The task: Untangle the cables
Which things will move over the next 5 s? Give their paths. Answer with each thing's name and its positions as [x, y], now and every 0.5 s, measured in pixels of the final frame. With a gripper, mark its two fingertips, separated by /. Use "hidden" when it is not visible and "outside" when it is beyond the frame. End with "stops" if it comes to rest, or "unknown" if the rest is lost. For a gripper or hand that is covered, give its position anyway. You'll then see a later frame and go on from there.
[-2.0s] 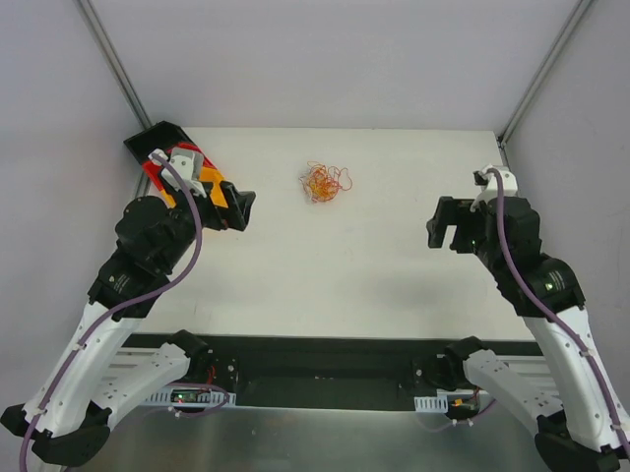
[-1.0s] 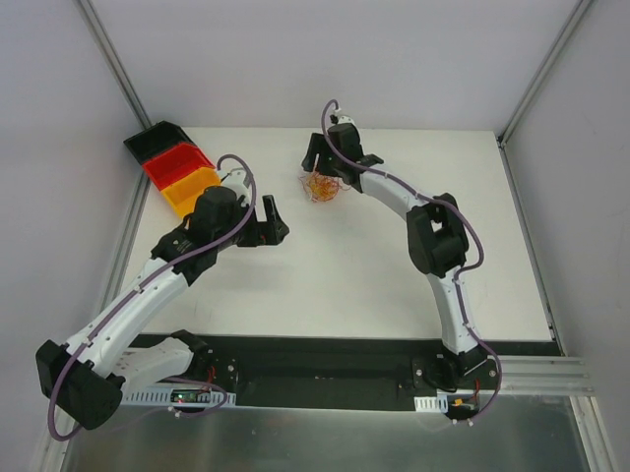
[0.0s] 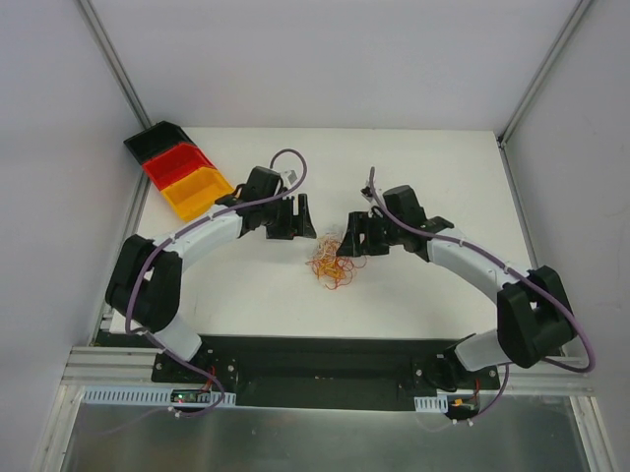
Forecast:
red-orange cable: [335, 265] [336, 265] [336, 265] [337, 259] [338, 252] [338, 242] [339, 240] [257, 245] [314, 269] [335, 288] [335, 288]
red-orange cable: [333, 264] [334, 264] [334, 264] [335, 258] [335, 251] [334, 237] [334, 230] [254, 243] [309, 267] [321, 280] [321, 280]
red-orange cable: [334, 265] [335, 265] [335, 265] [336, 260] [336, 253] [336, 240] [336, 234] [255, 246] [310, 271] [327, 290] [327, 290]
yellow cable: [331, 265] [331, 265] [331, 265] [329, 257] [327, 250] [311, 221] [306, 205] [258, 222] [290, 229] [325, 267] [322, 271]
white cable: [329, 255] [329, 257] [329, 257] [330, 252] [331, 246] [325, 232] [325, 229] [244, 235] [300, 259] [309, 274] [309, 274]
robot's left gripper: [295, 236]/[316, 234] [316, 245]/[332, 243] [312, 243]/[328, 241] [316, 240]/[324, 239] [308, 232]/[309, 232] [255, 182]/[256, 182] [229, 128]/[231, 129] [281, 151]/[282, 151] [266, 120]/[267, 121] [246, 112]/[254, 116] [285, 268]/[300, 269]
robot's right gripper: [338, 254]/[355, 252] [332, 249]/[340, 248] [332, 251]/[334, 251] [334, 254]/[335, 254] [356, 252]/[356, 252] [432, 242]/[432, 242] [459, 243]/[470, 248] [292, 231]/[316, 210] [291, 228]/[305, 224] [356, 231]/[381, 232] [330, 282]/[343, 278]

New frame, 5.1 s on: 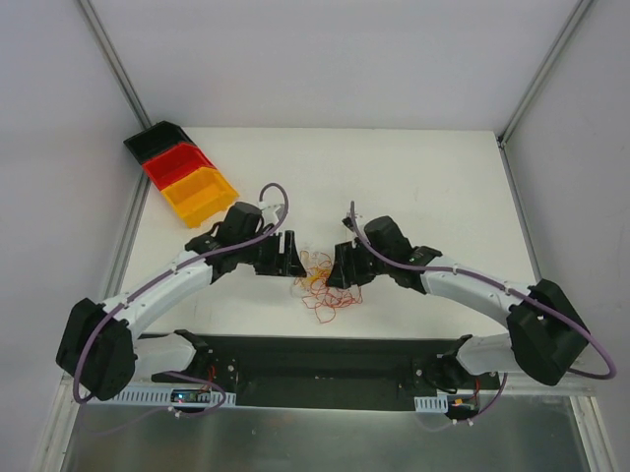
red-orange cable: [335, 288] [341, 276] [352, 257] [356, 250] [357, 250] [357, 250] [357, 250] [357, 250] [356, 250] [354, 250] [352, 239]
red-orange cable: [321, 280] [317, 268] [301, 235] [254, 216] [228, 230] [257, 248] [279, 258] [290, 274] stops
red-orange cable: [327, 290] [331, 278] [329, 261] [290, 251] [226, 256] [209, 281] [235, 289] stops
yellow cable: [321, 271] [330, 262] [351, 235] [304, 231] [225, 261] [249, 274] [285, 266] stops
white cable: [309, 274] [315, 268] [315, 249] [270, 239] [217, 253] [225, 264] [247, 259] stops
robot's left gripper: [289, 272]/[306, 272] [304, 272]/[305, 272] [245, 210]/[247, 210] [217, 191]/[218, 191] [227, 200]/[228, 200] [282, 217]/[283, 217] [276, 241]/[301, 243] [328, 215]/[345, 222] [341, 239]/[349, 243] [349, 240]/[352, 241] [306, 227]/[307, 227]
robot's right gripper: [327, 283]/[340, 279] [341, 271]/[341, 271] [449, 229]/[449, 229] [496, 230]/[496, 230] [421, 230]/[434, 233] [364, 251]/[386, 252] [378, 241]/[390, 243] [372, 242]/[382, 244] [370, 244]/[376, 246] [372, 244]/[372, 244] [419, 233]/[419, 233]

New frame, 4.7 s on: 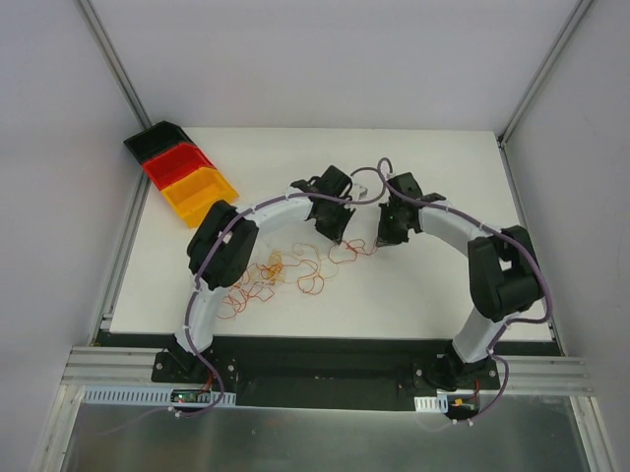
red-orange cable: [352, 250] [352, 230] [340, 216] [343, 216] [357, 220] [362, 221] [364, 223] [311, 173] [231, 155] [207, 174] [202, 187]
robot's left gripper: [339, 241]/[340, 242] [295, 208]/[296, 208] [288, 190]/[289, 190] [323, 198]/[324, 198] [346, 208]/[356, 210] [348, 217]/[376, 230] [359, 224]/[375, 236] [329, 210]/[330, 210] [228, 158]/[230, 158] [205, 175]/[206, 174] [207, 186]/[208, 186]
robot's right gripper: [380, 243]/[380, 243] [434, 236]/[434, 236] [386, 224]/[386, 224] [361, 220]/[379, 224] [389, 255]/[408, 262] [386, 257]/[405, 263] [392, 259]/[409, 265] [391, 257]/[409, 264] [389, 258]/[406, 264] stops

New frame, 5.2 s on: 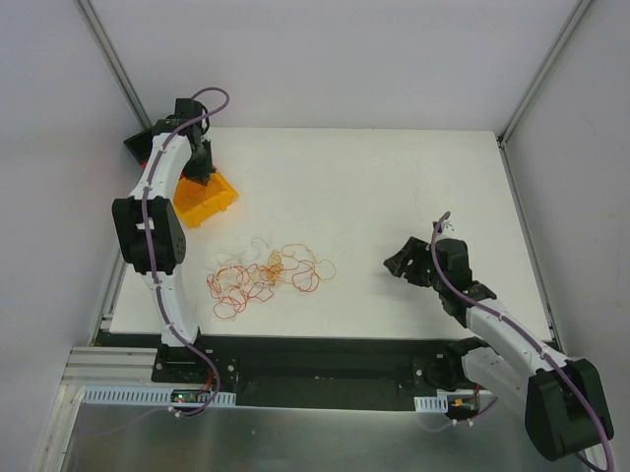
red-orange cable: [290, 274] [290, 274] [290, 274] [286, 268] [276, 252] [276, 216] [301, 203] [312, 184] [231, 161] [265, 153] [235, 153]
red-orange cable: [235, 289] [235, 289] [235, 289] [238, 289] [246, 288] [283, 277] [293, 267] [300, 255] [323, 251] stops
yellow cable: [285, 265] [285, 265] [285, 266] [292, 266] [310, 264] [320, 249] [297, 237] [312, 239] [354, 255] stops
white cable: [246, 258] [246, 258] [246, 258] [247, 258] [251, 261] [272, 273] [285, 289] [286, 285] [289, 277] stops
robot's left gripper: [204, 183]/[205, 183] [182, 185]/[205, 184] [284, 252]/[303, 259] [298, 266]/[303, 269] [268, 220]/[270, 221] [247, 149]/[248, 149] [309, 152]/[311, 152] [311, 137]/[312, 137] [250, 75]/[251, 75] [261, 96]/[262, 97] [210, 93]/[211, 93]
robot's right gripper: [386, 261]/[403, 267] [362, 256]/[381, 257] [326, 274]/[340, 273] [351, 266]/[351, 266] [440, 251]/[440, 251] [430, 248]/[444, 254] [318, 234]/[338, 220] [313, 229]/[320, 229] [393, 231]/[406, 236] [352, 239]/[374, 238] [357, 263]/[378, 262]

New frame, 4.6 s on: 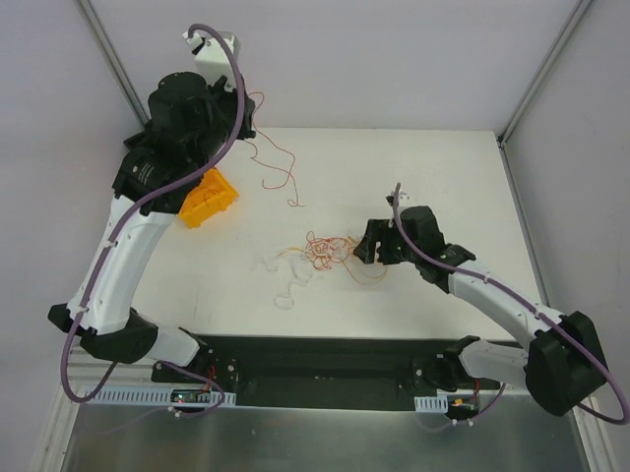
red-orange cable: [273, 157] [221, 151] [194, 150] [187, 156] [190, 177] [198, 193] stops
red-orange cable: [325, 251] [325, 251] [325, 251] [325, 251] [325, 251] [325, 251] [325, 251] [325, 251] [325, 251] [329, 250] [372, 262]
yellow cable: [356, 256] [356, 256] [356, 256] [356, 256] [356, 256] [356, 256] [356, 256] [356, 256] [355, 255] [360, 246] [387, 236]
white cable: [289, 276] [289, 276] [289, 276] [289, 276] [289, 276] [289, 276] [289, 276] [289, 276] [289, 276] [289, 262] [278, 208]
robot's left gripper: [251, 101]/[252, 101] [201, 92]/[202, 92] [182, 96]/[183, 96] [173, 97]/[174, 97] [184, 145]/[185, 145] [204, 182]/[204, 182] [178, 183]/[208, 174] [271, 250]/[295, 253] [269, 260]/[289, 262] [260, 238]/[261, 238] [188, 149]/[190, 149]
robot's right gripper: [355, 251]/[376, 250] [355, 261]/[376, 259] [355, 261]/[375, 259] [354, 262]/[374, 260] [354, 262]/[374, 260] [354, 261]/[374, 259] [354, 261]/[374, 260] [318, 258]/[335, 254] [317, 264]/[334, 264] [355, 249]/[370, 254] [409, 244]/[423, 255]

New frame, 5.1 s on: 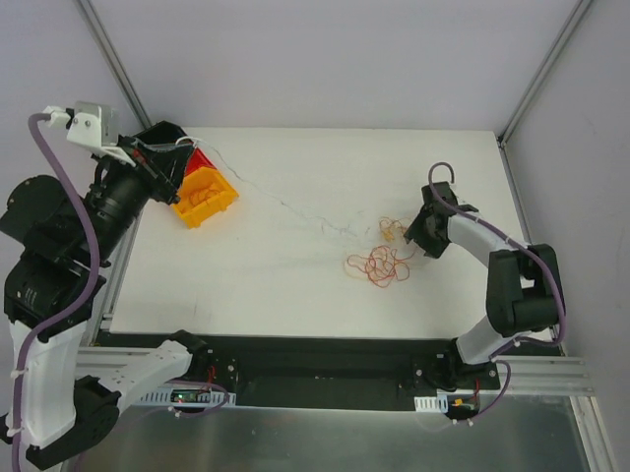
red-orange cable: [381, 265] [376, 275] [374, 278] [378, 272] [384, 272] stops
yellow cable: [392, 236] [357, 248] [345, 253] [374, 250] [397, 251] stops
white cable: [276, 200] [270, 200] [258, 181] [258, 155] [166, 159] [174, 139] [221, 204] [259, 262] [265, 284] stops
robot's left gripper: [193, 142]/[194, 142] [240, 129]/[241, 129] [219, 118]/[220, 119] [161, 88]/[162, 88] [107, 87]/[109, 87] [183, 118]/[185, 118] [199, 136]/[200, 136] [264, 221]/[265, 222] [297, 271]/[298, 271] [286, 264]/[299, 267] [294, 265]/[296, 265]
robot's right gripper: [410, 242]/[425, 253] [312, 234]/[333, 216] [264, 203]/[270, 200] [354, 228]/[362, 229] [402, 221]/[421, 232] [373, 221]/[395, 226] [365, 250]/[387, 253] [367, 243]/[388, 247] stops

